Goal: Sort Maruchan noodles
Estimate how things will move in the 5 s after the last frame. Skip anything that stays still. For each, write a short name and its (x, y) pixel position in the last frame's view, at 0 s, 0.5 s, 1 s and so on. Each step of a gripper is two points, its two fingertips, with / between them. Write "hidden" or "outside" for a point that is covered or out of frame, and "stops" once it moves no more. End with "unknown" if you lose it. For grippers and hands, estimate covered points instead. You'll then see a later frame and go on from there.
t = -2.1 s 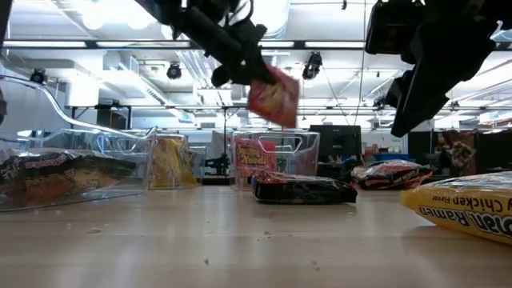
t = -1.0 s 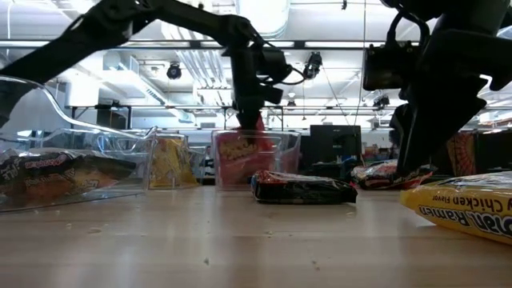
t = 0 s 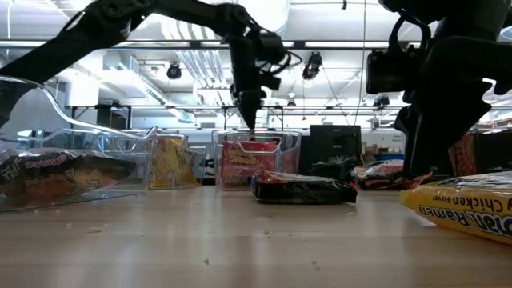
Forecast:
black and red noodle packet: (303, 189) (303, 189) (303, 189) (303, 189) (300, 188) (297, 188) (294, 187) stops
robot's left gripper: (248, 125)/(250, 128) (258, 91)/(262, 86) (236, 84)/(243, 72) (241, 101)/(250, 81) (255, 143)/(270, 122) (255, 164)/(271, 144) (249, 170)/(266, 151) (253, 157)/(269, 138) (249, 154)/(265, 136) (245, 169)/(261, 155) (255, 182)/(271, 166)
robot's right gripper: (415, 185)/(407, 189) (419, 184)/(412, 188) (390, 175)/(387, 182) (330, 157)/(338, 166) (330, 183)/(341, 192) (340, 212)/(349, 216) (320, 165)/(330, 174) (323, 208)/(333, 211) (326, 216)/(335, 217) stops

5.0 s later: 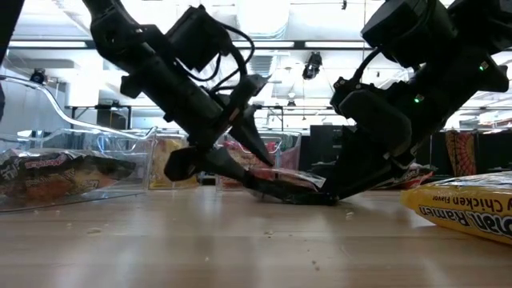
black and red noodle packet: (291, 186) (288, 188) (293, 187) (298, 182) (301, 177) (300, 177) (298, 178) (295, 182) (297, 171) (299, 162) (287, 97)
robot's left gripper: (255, 182)/(271, 166) (239, 188)/(255, 174) (254, 188)/(270, 173) (269, 176)/(284, 158) (277, 167)/(290, 147) (275, 169)/(289, 150) (275, 169)/(289, 150) (265, 180)/(277, 163) (267, 171)/(277, 155) (269, 157)/(278, 141) (265, 84)/(268, 69)
robot's right gripper: (327, 218)/(336, 218) (330, 220)/(338, 219) (332, 221)/(340, 220) (335, 224)/(343, 223) (333, 222)/(341, 220) (325, 214)/(332, 212) (318, 208)/(325, 206) (317, 205)/(322, 204) (333, 207)/(335, 209) (371, 81)/(358, 110) (402, 106)/(384, 128)

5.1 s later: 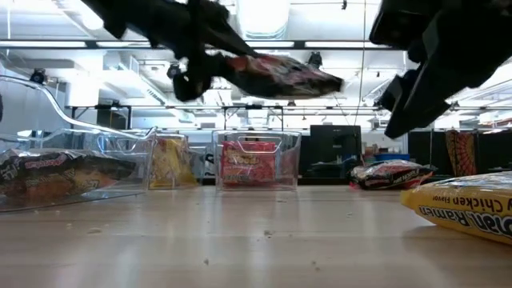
black and red noodle packet: (282, 76) (194, 73) (120, 96) (103, 104) (93, 110) (90, 131) (95, 144) (102, 155) stops
robot's left gripper: (251, 72)/(254, 58) (173, 63)/(175, 54) (106, 78)/(105, 72) (87, 90)/(84, 87) (82, 83)/(78, 82) (77, 108)/(72, 108) (85, 134)/(81, 135) (103, 112)/(102, 115) (144, 85)/(152, 81) (232, 22)/outside (279, 52)/(290, 34)
robot's right gripper: (407, 126)/(390, 144) (417, 135)/(399, 151) (409, 138)/(394, 152) (406, 138)/(392, 152) (403, 143)/(391, 156) (402, 150)/(391, 160) (399, 150)/(389, 160) (399, 150)/(389, 160) (398, 150)/(389, 161) (415, 126)/(409, 148) outside

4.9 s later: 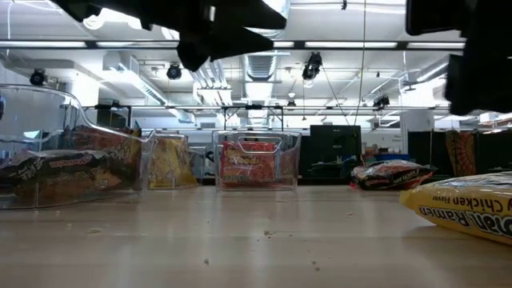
yellow chicken ramen packet: (478, 206) (478, 206) (470, 198) (395, 188) (395, 188) (390, 188) (385, 181) (381, 175) (378, 170) (378, 171) (382, 170)
robot's left gripper: (272, 42)/(282, 23) (284, 55)/(295, 36) (283, 29)/(293, 1) (283, 25)/outside (302, 90)/(317, 77) (351, 144)/(372, 145) (322, 180)/(340, 184) (307, 200)/(322, 207) (310, 199)/(325, 205) (310, 198)/(326, 205) (313, 205)/(330, 211)
robot's right gripper: (471, 83)/(461, 121) outside outside (403, 184)/(397, 175) (433, 143)/(434, 145) (457, 199)/(457, 194) (445, 186)/(444, 184) (414, 113)/(424, 128) (398, 121)/(415, 140) (396, 137)/(413, 158) (394, 130)/(411, 153)

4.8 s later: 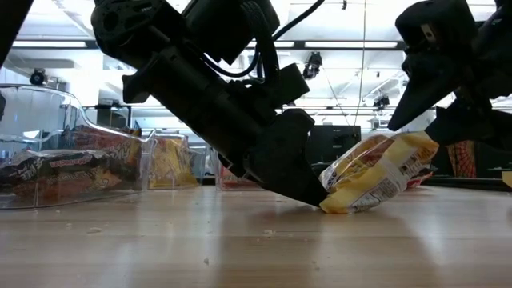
yellow chicken ramen packet: (378, 172) (389, 167) (398, 172) (399, 172) (399, 172) (395, 169) (388, 164) (389, 159) (392, 132) (373, 72) (349, 42)
robot's left gripper: (310, 198)/(326, 205) (323, 208)/(340, 212) (323, 209)/(340, 213) (323, 210)/(340, 214) (324, 209)/(341, 213) (325, 208)/(342, 212) (325, 208)/(343, 211) (326, 194)/(343, 195) (307, 130)/(322, 123) (280, 71)/(284, 44) (281, 63)/(285, 36)
robot's right gripper: (394, 139)/(410, 161) (394, 125)/(411, 149) (407, 118)/(426, 141) (426, 141)/(447, 162) (414, 146)/(434, 167) (400, 157)/(419, 179) (386, 156)/(401, 177) (389, 156)/(398, 170) (404, 126)/(408, 139) (383, 47)/(378, 62) (360, 41)/(356, 53)

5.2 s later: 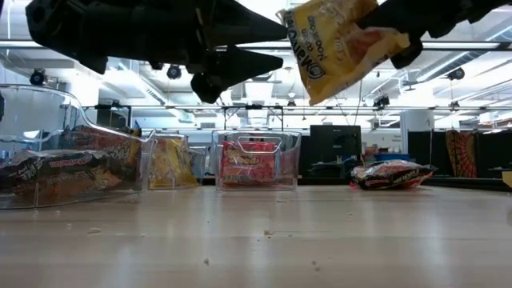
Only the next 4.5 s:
yellow chicken ramen packet: (342, 42) (342, 19) (345, 6) (342, 4) (337, 5) (329, 5) (329, 7) (322, 17) (277, 51) (196, 95)
robot's left gripper: (282, 61)/(285, 34) (283, 41)/(285, 13) (287, 22)/outside (299, 12)/outside outside outside outside outside (269, 54)/(274, 48) (180, 91)/(186, 91)
robot's right gripper: (356, 34)/(352, 46) (356, 7)/(348, 20) outside/(348, 4) outside/(345, 1) outside outside outside/(335, 1) outside/(354, 6) (388, 4)/(373, 28) (391, 15)/(376, 37)

